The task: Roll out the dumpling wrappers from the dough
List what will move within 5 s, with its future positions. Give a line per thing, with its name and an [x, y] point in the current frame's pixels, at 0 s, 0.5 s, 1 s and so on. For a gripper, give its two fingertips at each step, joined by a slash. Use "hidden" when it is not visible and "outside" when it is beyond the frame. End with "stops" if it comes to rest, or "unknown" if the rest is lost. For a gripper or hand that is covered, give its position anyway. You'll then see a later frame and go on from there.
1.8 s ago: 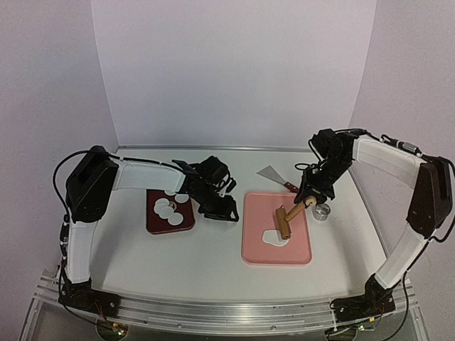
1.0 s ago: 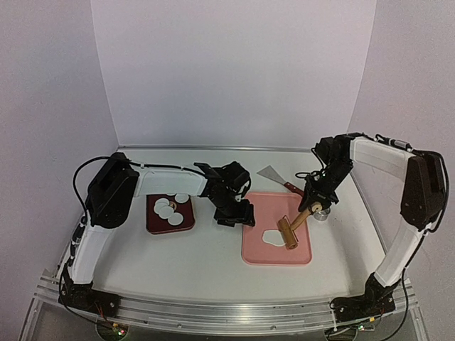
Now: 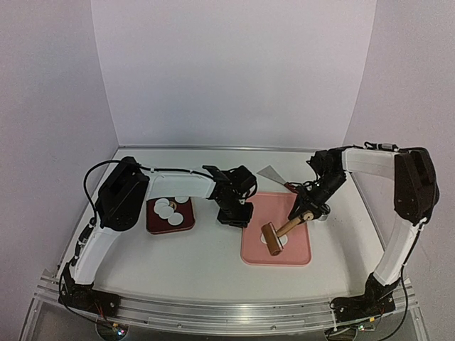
wooden dough roller: [283, 232] [293, 230] [295, 230] [285, 231] [276, 232] [284, 230] [290, 225] [285, 221] [280, 218] [277, 233] [269, 235]
flattened white dough: [274, 239] [274, 239] [274, 239] [273, 239] [272, 240] [270, 241] [267, 241] [262, 242] [259, 242] stops
right gripper: [289, 218]/[301, 222] [298, 217]/[311, 221] [300, 216]/[312, 220] [290, 217]/[302, 221] [281, 218]/[294, 222] [288, 215]/[300, 219] [294, 211]/[306, 214] [289, 206]/[301, 210] [284, 202]/[297, 207] [281, 218]/[293, 221] [274, 220]/[286, 224]

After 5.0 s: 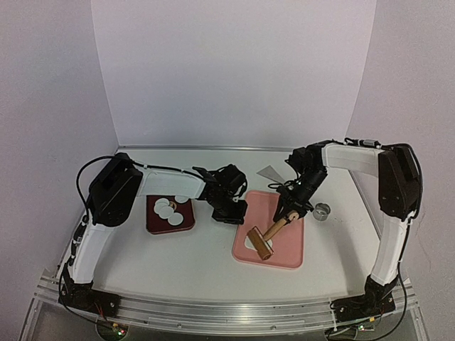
wooden dough roller: [269, 235] [266, 236] [268, 236] [273, 235] [276, 234] [270, 235] [273, 233] [279, 231] [262, 237] [272, 233] [260, 238]
right gripper: [274, 220]/[286, 224] [270, 222]/[282, 226] [272, 222]/[284, 225] [277, 221]/[289, 225] [281, 220]/[293, 224] [275, 220]/[287, 224] [278, 218]/[290, 222] [284, 216]/[296, 220] [266, 222]/[278, 226] [276, 218]/[288, 222] [263, 223]/[275, 227]

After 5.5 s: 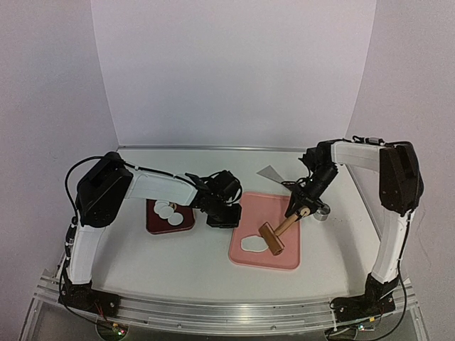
wooden dough roller: [281, 231] [293, 218] [306, 205] [315, 213] [323, 234] [318, 241] stops
metal ring cutter: [321, 212] [321, 212] [321, 212] [321, 212] [321, 212] [321, 212] [321, 212] [321, 212] [321, 212] [321, 205] [320, 198]
left gripper: [238, 226]/[235, 228] [241, 222]/[238, 224] [243, 218]/[241, 220] [238, 206]/[235, 209] [226, 191]/[223, 194] [222, 197]/[219, 199] [221, 195]/[218, 197] [219, 193]/[216, 196] [218, 194]/[215, 197] [236, 192]/[233, 195] [254, 190]/[251, 193]
right gripper: [286, 216]/[298, 220] [297, 203]/[309, 207] [309, 190]/[320, 195] [319, 199]/[330, 204] [327, 221]/[339, 226] [330, 228]/[346, 234] [328, 215]/[343, 220] [325, 205]/[337, 209] [326, 212]/[331, 215] [325, 205]/[329, 207] [325, 197]/[328, 200]

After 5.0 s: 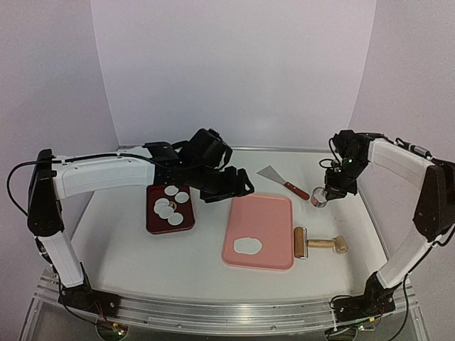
metal ring cutter: [320, 198] [269, 224] [245, 239] [246, 241] stops
left gripper: [254, 190]/[251, 193] [247, 202]/[244, 205] [236, 211]/[234, 213] [235, 213]/[232, 215] [232, 215]/[230, 217] [234, 225]/[231, 228] [237, 237]/[235, 239] [243, 234]/[240, 237] stops
right gripper: [325, 197]/[328, 200] [275, 221]/[278, 224] [251, 236]/[254, 238] [253, 238]/[255, 240] [253, 239]/[256, 241] [253, 239]/[256, 242] stops

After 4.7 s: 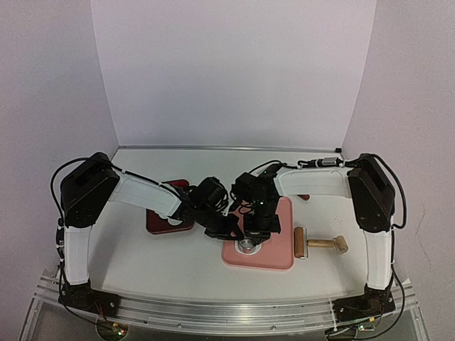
left gripper: [245, 237]/[242, 239] [245, 237]/[242, 239] [245, 237]/[242, 239] [245, 236]/[242, 239] [242, 237]/[240, 239] [233, 238]/[231, 241] [238, 243]/[235, 246] [238, 244]/[235, 247] [239, 248]/[236, 251] [240, 251]/[237, 254] [240, 245]/[234, 249]

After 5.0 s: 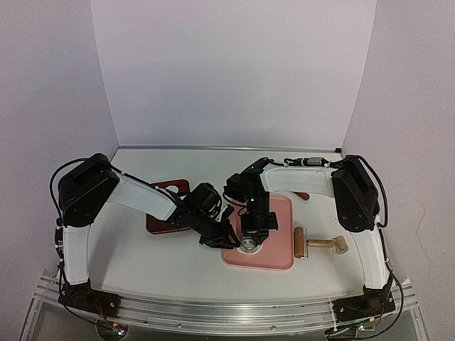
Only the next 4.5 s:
metal ring cutter: [249, 244] [252, 244] [253, 246] [254, 246] [254, 247] [254, 247] [245, 243] [241, 240] stops
left gripper: [240, 245]/[234, 249] [243, 244]/[238, 247] [245, 245]/[241, 248] [246, 247]/[242, 250] [246, 251]/[242, 254] [248, 255]/[243, 258] [237, 247]/[226, 251] [241, 228]/[226, 232] [242, 226]/[226, 228] [238, 235]/[225, 235]
right gripper: [257, 242]/[259, 244] [259, 243]/[262, 245] [261, 244]/[264, 246] [262, 244]/[265, 246] [262, 244]/[265, 247] [262, 244]/[265, 247] [251, 243]/[257, 245] [255, 230]/[268, 231] [260, 234]/[271, 237] [252, 238]/[260, 241]

